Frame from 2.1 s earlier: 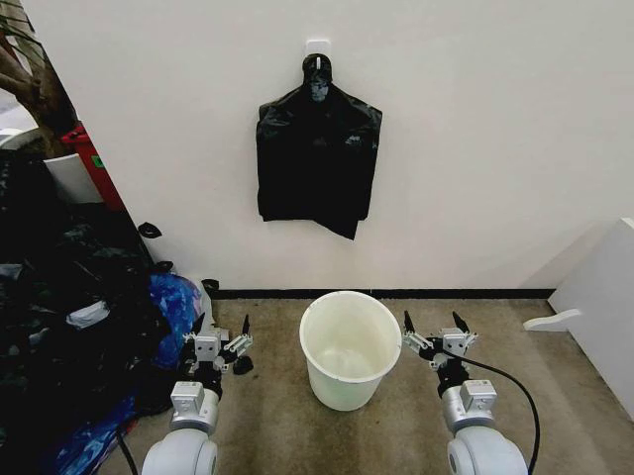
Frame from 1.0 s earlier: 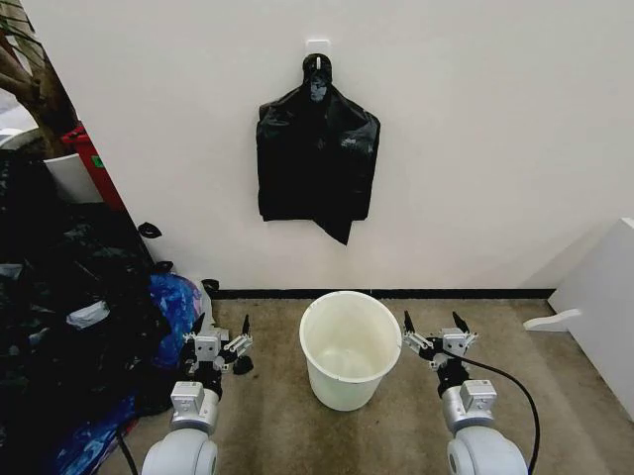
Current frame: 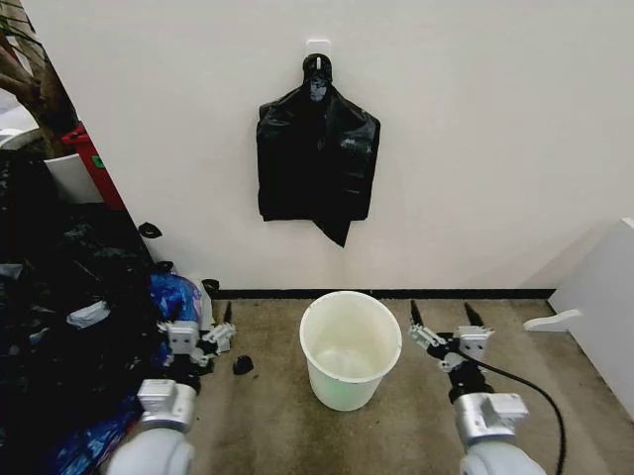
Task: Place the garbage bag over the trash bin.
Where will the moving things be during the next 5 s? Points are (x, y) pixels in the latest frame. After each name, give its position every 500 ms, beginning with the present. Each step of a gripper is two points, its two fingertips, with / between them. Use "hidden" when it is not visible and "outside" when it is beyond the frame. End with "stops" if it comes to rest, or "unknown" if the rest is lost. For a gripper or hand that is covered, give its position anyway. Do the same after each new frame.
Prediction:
small black plastic scrap: (318, 91) (318, 91) (318, 91) (318, 91) (318, 91) (318, 91) (318, 91) (317, 90) (316, 86) (310, 89) (301, 110)
robot's left gripper: (182, 303)/(227, 304) (152, 267)/(207, 271) (153, 275)/(206, 278) (150, 270)/(205, 273) (150, 274)/(205, 276) (147, 272)/(203, 274) stops
robot's right gripper: (461, 301)/(415, 302) (473, 290)/(425, 285) (386, 258)/(356, 246) (333, 204)/(316, 178) (314, 138)/(298, 99) (314, 105)/(297, 63) (325, 101)/(309, 60) (327, 89)/(310, 47) (321, 81)/(312, 58) (312, 80)/(312, 80) (302, 107)/(302, 106)

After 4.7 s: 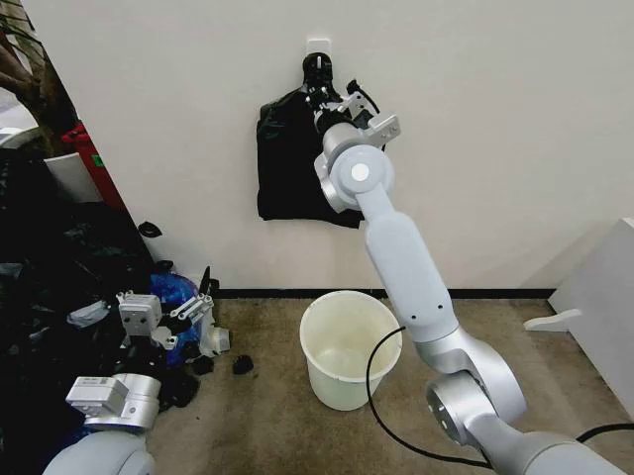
small black plastic scrap: (308, 90) (296, 123) (299, 168) (308, 209) (312, 244) (317, 251) (318, 215) (316, 205) (316, 258) (271, 319) (234, 354)
robot's right gripper: (310, 84)/(310, 84) (299, 130)/(299, 130) (303, 170)/(302, 169) (311, 210)/(311, 210) (318, 245)/(318, 245) (325, 246)/(324, 245) (335, 224)/(326, 207) (335, 223)/(321, 195) (332, 213)/(323, 193) (327, 213)/(325, 210) (324, 226)/(324, 226)

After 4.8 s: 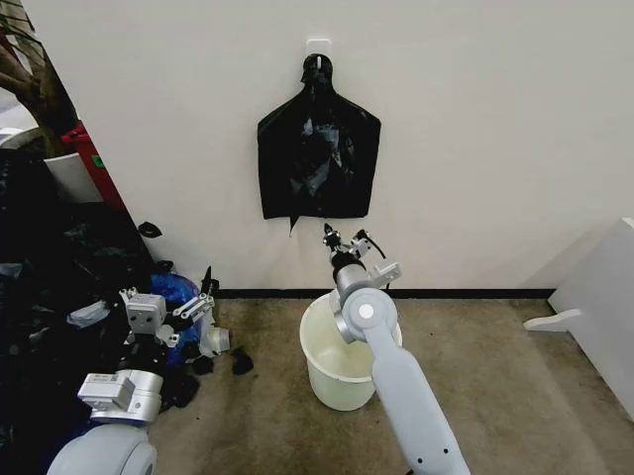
small black plastic scrap: (238, 353) (229, 355) (220, 356) (215, 357) stops
robot's left gripper: (151, 265)/(206, 270) (153, 265)/(207, 270) (153, 265)/(207, 271) (153, 265)/(207, 271) (152, 266)/(206, 271) (154, 265)/(208, 271) (154, 265)/(208, 270) (176, 231)/(226, 243) (219, 180)/(264, 196) (271, 160)/(313, 176) (294, 169)/(335, 181)
robot's right gripper: (326, 224)/(326, 224) (328, 217)/(327, 214) (333, 208)/(330, 202) (331, 202)/(328, 198) (327, 205)/(327, 205) (321, 239)/(321, 239) (322, 221)/(322, 221) (310, 209)/(310, 209) (306, 212)/(306, 212) (305, 215)/(305, 215) (302, 219)/(301, 219)

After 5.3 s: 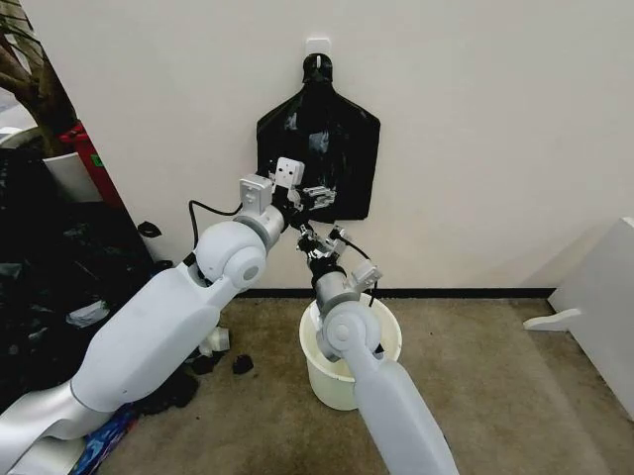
robot's left gripper: (294, 169)/(333, 179) (276, 151)/(315, 162) (272, 150)/(306, 159) (283, 147)/(296, 151) (282, 140)/(283, 140) (279, 137)/(279, 137) (277, 140)/(277, 140) (272, 138)/(272, 138) (276, 137)/(277, 137) (278, 136)/(278, 136) (283, 138)/(283, 138)
robot's right gripper: (301, 219)/(301, 218) (301, 222)/(301, 222) (303, 222)/(303, 222) (307, 222)/(307, 222) (311, 224)/(309, 223) (331, 229)/(311, 222) (335, 198)/(300, 194) (306, 148)/(273, 134) (314, 155)/(281, 141) (326, 156)/(294, 142) (328, 155)/(295, 141)

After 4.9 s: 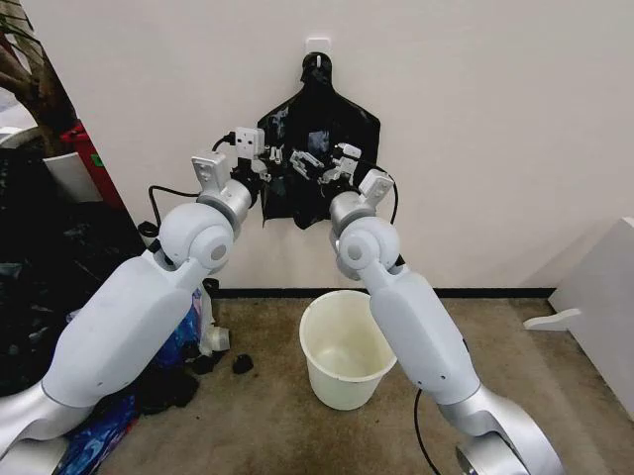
black garbage bag: (305, 159) (310, 157) (311, 156) (312, 156) (310, 170) (308, 187) (322, 221) (340, 259) (344, 292) (344, 322) (345, 336)
robot's left gripper: (283, 138)/(283, 138) (282, 137)/(282, 137) (277, 140)/(278, 140) (282, 140)/(282, 140) (275, 139)/(275, 140) (256, 158)/(256, 158) (279, 181)/(279, 181) (302, 235)/(302, 235) (289, 297)/(289, 297) (286, 325)/(286, 325) (283, 325)/(283, 325)
robot's right gripper: (329, 155)/(295, 141) (345, 155)/(311, 143) (350, 156)/(319, 148) (339, 151)/(325, 147) (337, 150)/(337, 150) (348, 178)/(348, 178) (376, 198)/(376, 198) (391, 244)/(391, 244) (384, 291)/(384, 291) (396, 325)/(396, 325) (395, 348)/(395, 347)

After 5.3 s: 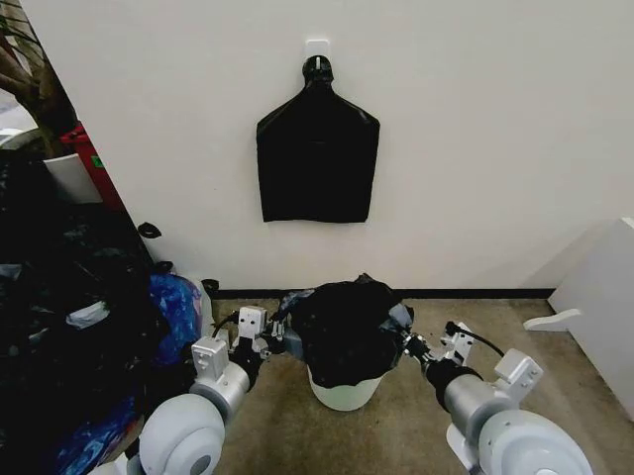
black garbage bag: (345, 331) (341, 360) (342, 369) (343, 361) (344, 353) (344, 351) (343, 353) (342, 353) stops
robot's left gripper: (285, 310)/(285, 310) (270, 350)/(270, 350) (271, 359)/(271, 359) (278, 354)/(279, 354) (282, 348)/(282, 348) (286, 352)/(286, 352) (284, 351)/(285, 351) (279, 354)/(295, 359) (273, 358)/(303, 372) (269, 353)/(297, 372) (249, 341)/(278, 358)
robot's right gripper: (399, 327)/(398, 327) (395, 365)/(395, 365) (406, 384)/(406, 384) (409, 362)/(409, 362) (402, 345)/(402, 345) (397, 350)/(397, 350) (401, 346)/(396, 344) (414, 360)/(394, 355) (421, 368)/(393, 365) (426, 370)/(398, 372) (435, 354)/(403, 359)

